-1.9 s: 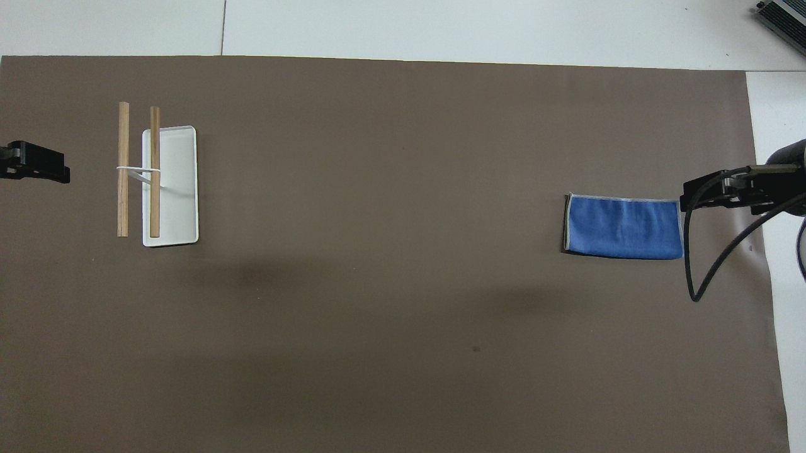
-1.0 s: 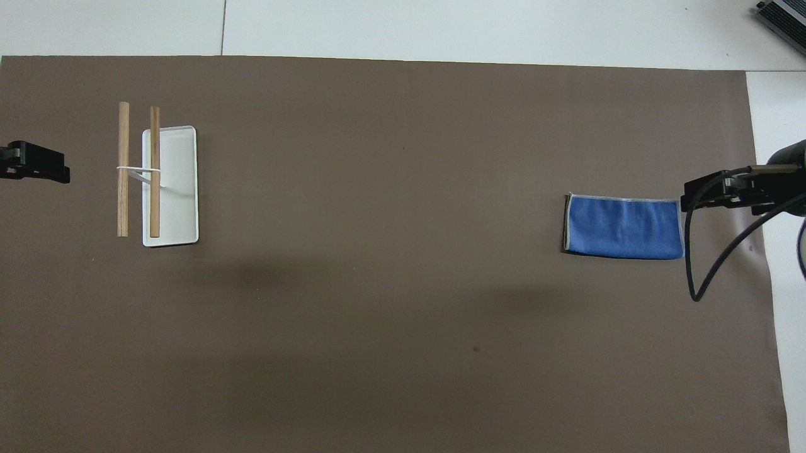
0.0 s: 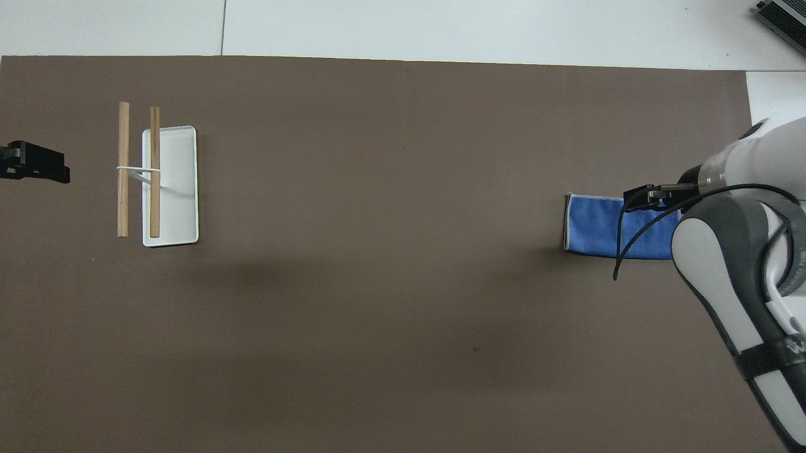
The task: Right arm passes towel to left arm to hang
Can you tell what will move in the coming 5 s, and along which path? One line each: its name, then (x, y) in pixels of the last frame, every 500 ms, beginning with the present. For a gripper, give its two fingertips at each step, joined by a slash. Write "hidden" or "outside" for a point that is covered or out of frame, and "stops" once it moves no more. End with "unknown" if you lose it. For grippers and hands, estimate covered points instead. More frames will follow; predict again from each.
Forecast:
blue towel: (623, 228) (623, 228) (623, 228) (623, 228) (622, 225) (620, 224) (586, 218) (525, 199) (459, 178) (382, 164) (366, 159)
robot's left gripper: (62, 174)/outside (62, 174)/outside (62, 174)/outside (62, 174)/outside (62, 174)/outside (62, 174)/outside (62, 175)/outside (62, 175)/outside (62, 175)/outside (63, 174)/outside (94, 175)/(30, 181)
robot's right gripper: (681, 207)/(628, 206) (665, 221)/(619, 220) (656, 227)/(612, 224) (648, 227)/(606, 225) (637, 225)/(610, 223) (621, 223)/(618, 222) (601, 218)/(597, 218) (537, 200)/(534, 199) (475, 179)/(472, 178) (395, 166)/(392, 164) (377, 160)/(374, 157)

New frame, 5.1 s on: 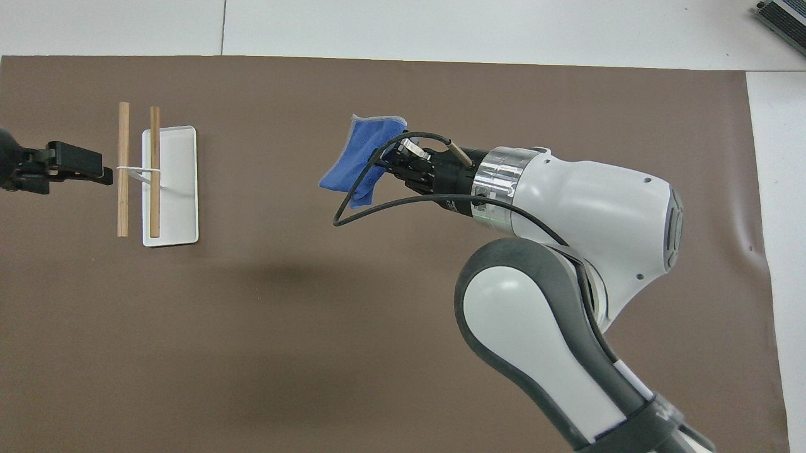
blue towel: (364, 159) (364, 158) (365, 157) (365, 157) (366, 156) (366, 156) (367, 162) (372, 178) (330, 171) (268, 162) (201, 150)
robot's left gripper: (106, 176)/(47, 185) (186, 162)/(145, 195) (266, 148)/(246, 199) (323, 138)/(316, 191) (330, 131)/(327, 185) (333, 130)/(333, 171) (339, 148)/(339, 153) (340, 151)/(340, 152) (317, 141)/(316, 142) (256, 128)/(256, 129) (153, 114)/(153, 115)
robot's right gripper: (377, 160)/(374, 157) (377, 159)/(374, 157) (377, 158)/(375, 155) (377, 158)/(375, 155) (378, 156)/(376, 154) (378, 156)/(376, 154) (379, 156)/(377, 153) (389, 158)/(377, 145) (432, 161)/(406, 130) (487, 177)/(445, 158) (536, 181)/(485, 171)

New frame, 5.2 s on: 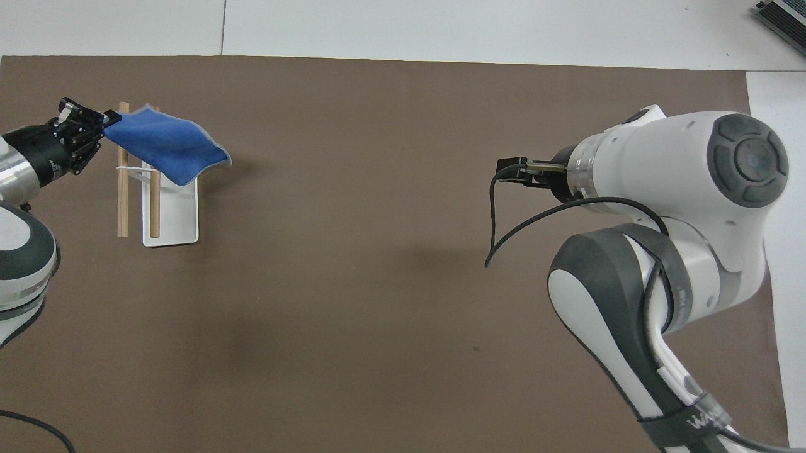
blue towel: (167, 143) (137, 141) (140, 148) (142, 154) (144, 158) (150, 158) stops
robot's left gripper: (112, 114)/(112, 115) (58, 121)/(58, 122) (74, 152)/(74, 153) (79, 170)/(79, 171) (86, 180)/(86, 182) (79, 160)/(76, 196) (75, 142)/(67, 178) (34, 145)/outside (73, 157)/(20, 177) (91, 173)/(39, 178) (89, 173)/(35, 177)
robot's right gripper: (557, 184)/(505, 174) (594, 183)/(538, 174) (675, 199)/(614, 190) (703, 216)/(641, 207) (702, 217)/(640, 208) (705, 217)/(643, 208) (707, 217)/(645, 208) (706, 216)/(643, 207) (715, 211)/(651, 201) stops

